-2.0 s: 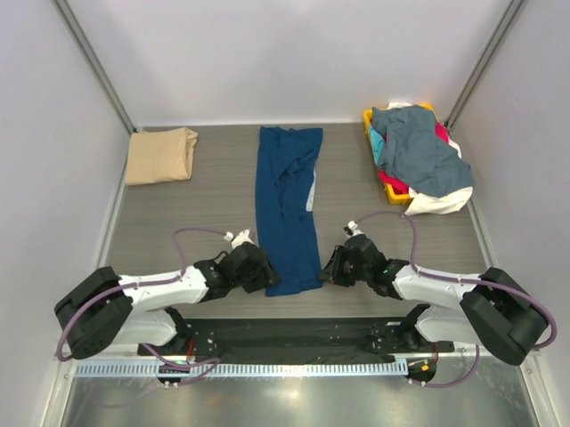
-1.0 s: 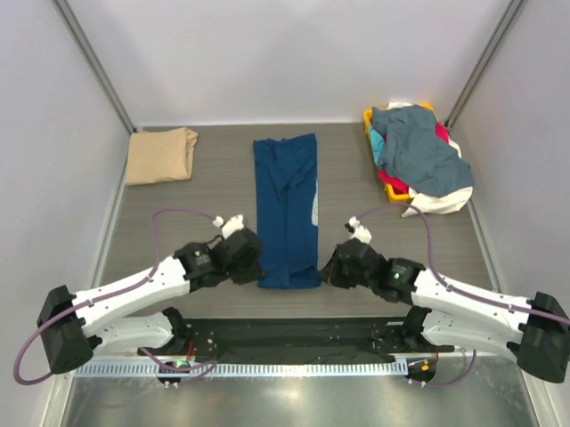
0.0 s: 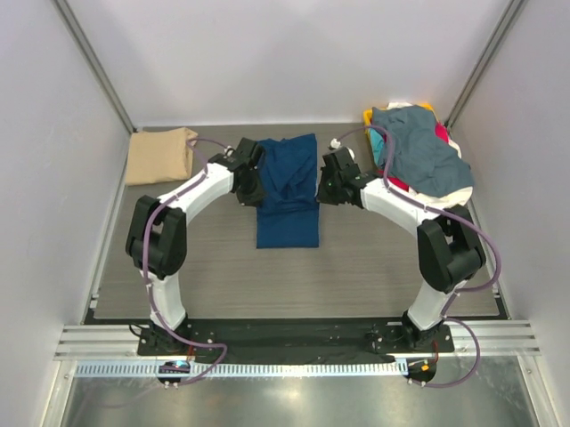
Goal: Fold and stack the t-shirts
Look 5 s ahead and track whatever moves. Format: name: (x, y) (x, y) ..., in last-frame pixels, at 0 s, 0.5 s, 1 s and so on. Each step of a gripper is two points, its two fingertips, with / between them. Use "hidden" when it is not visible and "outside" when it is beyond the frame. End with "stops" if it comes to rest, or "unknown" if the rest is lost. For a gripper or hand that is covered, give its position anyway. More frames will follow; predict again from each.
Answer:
robot's left gripper: (259, 205)/(260, 204) (252, 193)/(262, 190) (227, 185)/(239, 178) (257, 214)/(267, 211) (262, 206)/(271, 204) (238, 174)/(251, 169) (219, 201)/(238, 193) (229, 240)/(248, 231) (244, 238)/(260, 229) (255, 234)/(265, 228) (266, 234)/(266, 234)
robot's right gripper: (319, 199)/(319, 199) (310, 186)/(324, 189) (316, 165)/(332, 169) (306, 200)/(313, 202) (304, 201)/(311, 202) (300, 155)/(320, 158) (317, 190)/(340, 193) (314, 227)/(335, 232) (307, 234)/(318, 237) (306, 233)/(311, 234) (310, 234)/(310, 234)

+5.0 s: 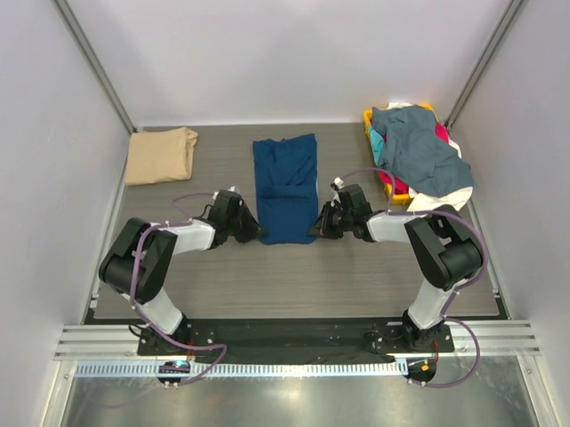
blue t-shirt with cartoon print: (287, 189) (282, 217) (285, 229) (282, 220) (282, 217) (283, 210) (283, 209) (283, 209) (283, 209) (267, 204) (198, 183)
robot's left gripper: (266, 234)/(266, 234) (267, 262)/(267, 262) (256, 266)/(257, 266) (249, 227)/(250, 227) (254, 200)/(254, 200) (251, 189)/(255, 187) (227, 181)/(243, 170) (243, 203)/(259, 193) (257, 196)/(265, 191) (242, 191)/(243, 190) (180, 155)/(181, 155)
robot's right gripper: (310, 234)/(310, 234) (319, 246)/(319, 246) (325, 265)/(325, 265) (318, 221)/(318, 221) (317, 196)/(318, 196) (312, 186)/(318, 187) (313, 169)/(335, 173) (323, 186)/(346, 190) (325, 197)/(348, 201) (327, 200)/(351, 203) (325, 194)/(348, 197)

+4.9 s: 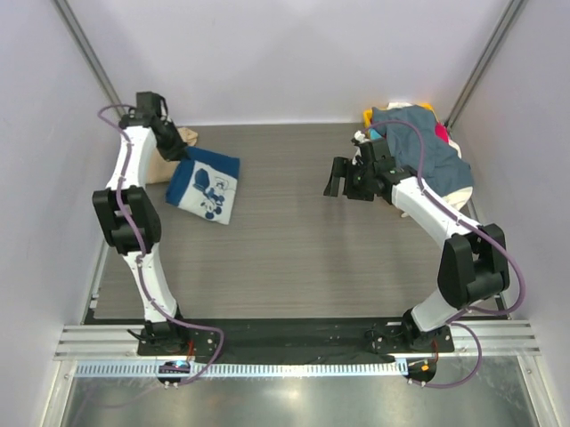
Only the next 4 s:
blue t-shirt with cartoon print: (204, 184) (168, 174) (166, 159) (166, 151) (165, 146) (163, 142) (162, 151) stops
robot's left gripper: (188, 158)/(189, 157) (160, 146)/(161, 145) (157, 129)/(157, 129) (157, 120)/(157, 120) (158, 113)/(159, 112) (151, 112)/(152, 111) (141, 126)/(141, 126) (123, 137)/(142, 119) (116, 137)/(138, 120)
robot's right gripper: (325, 193)/(348, 196) (323, 194)/(345, 197) (322, 194)/(344, 197) (322, 193)/(344, 196) (320, 196)/(342, 199) (320, 198)/(341, 201) (319, 199)/(340, 202) stops

